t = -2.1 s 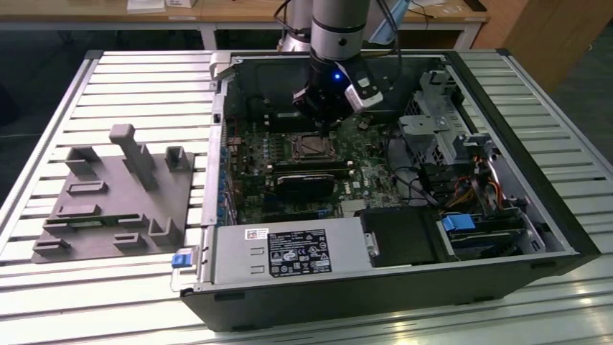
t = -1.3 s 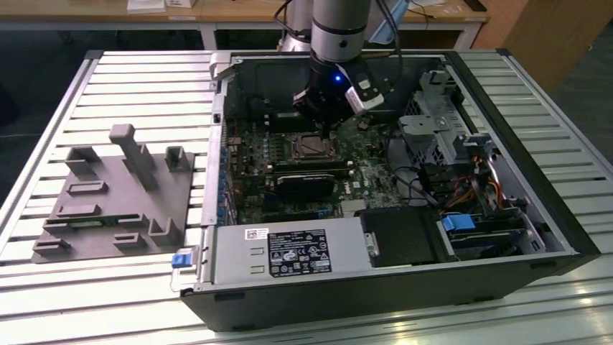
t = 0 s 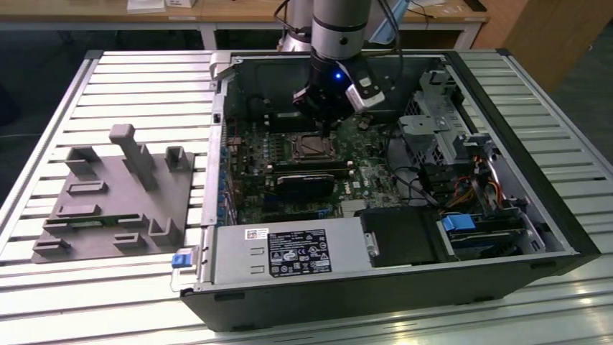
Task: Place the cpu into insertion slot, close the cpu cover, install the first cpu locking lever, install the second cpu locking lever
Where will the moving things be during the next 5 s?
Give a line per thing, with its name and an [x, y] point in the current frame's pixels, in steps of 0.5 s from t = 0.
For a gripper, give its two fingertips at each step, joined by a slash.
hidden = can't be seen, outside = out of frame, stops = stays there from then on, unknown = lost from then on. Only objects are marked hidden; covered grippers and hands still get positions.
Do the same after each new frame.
gripper: [324, 140]/[324, 140] [325, 136]/[324, 136] [325, 135]/[324, 135] [326, 138]/[325, 138] [326, 138]/[325, 138] [326, 140]/[325, 140] [326, 144]/[325, 144] [326, 147]/[325, 147] [326, 152]/[325, 152] [324, 154]/[324, 154] [317, 156]/[316, 156]

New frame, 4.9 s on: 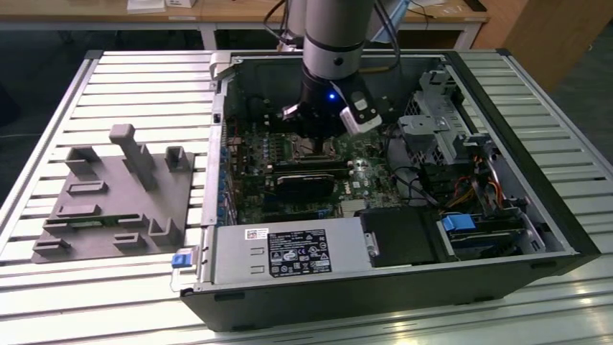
gripper: [318, 155]/[317, 155] [310, 157]/[309, 157] [307, 158]/[306, 158] [306, 161]/[305, 161] [306, 162]/[305, 162] [304, 164]/[303, 164] [302, 164]/[301, 164] [301, 167]/[300, 167] stops

